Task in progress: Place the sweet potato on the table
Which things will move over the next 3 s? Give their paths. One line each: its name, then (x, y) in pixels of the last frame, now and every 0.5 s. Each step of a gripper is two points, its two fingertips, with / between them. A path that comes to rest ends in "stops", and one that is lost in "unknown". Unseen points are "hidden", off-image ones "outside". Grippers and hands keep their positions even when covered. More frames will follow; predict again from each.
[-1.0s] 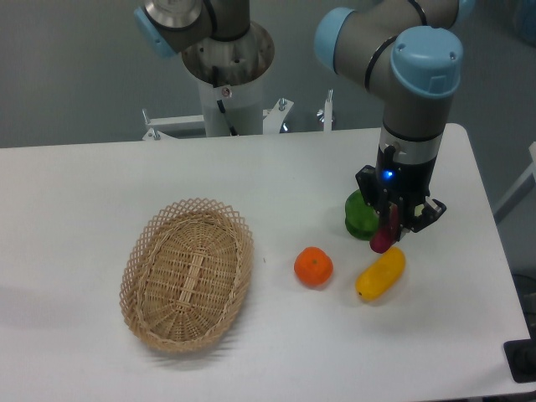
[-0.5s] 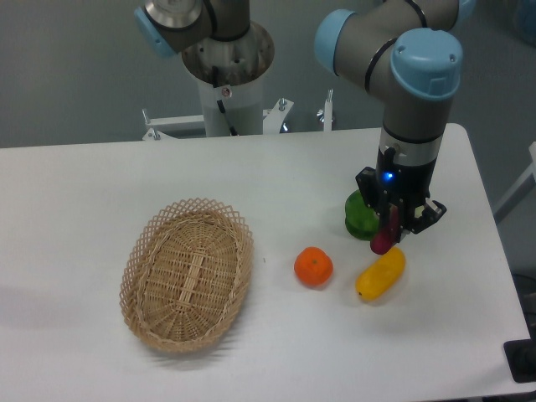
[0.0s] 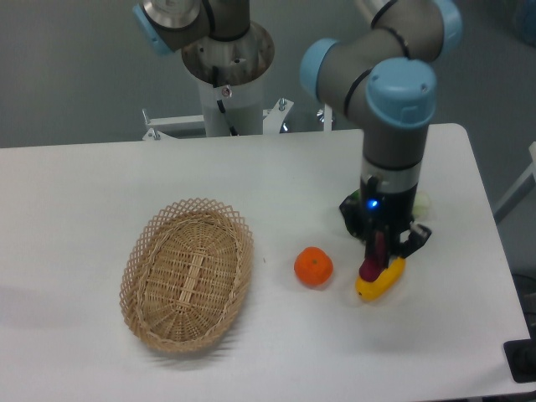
purple sweet potato: (374, 255) (336, 307) (297, 337) (294, 339) (291, 342) stops
gripper: (384, 258)/(379, 255) (342, 311)/(336, 309) (306, 338)/(301, 336) (289, 344)/(284, 343) (300, 348)/(273, 337) (318, 345)/(271, 330) (386, 297)/(330, 287)

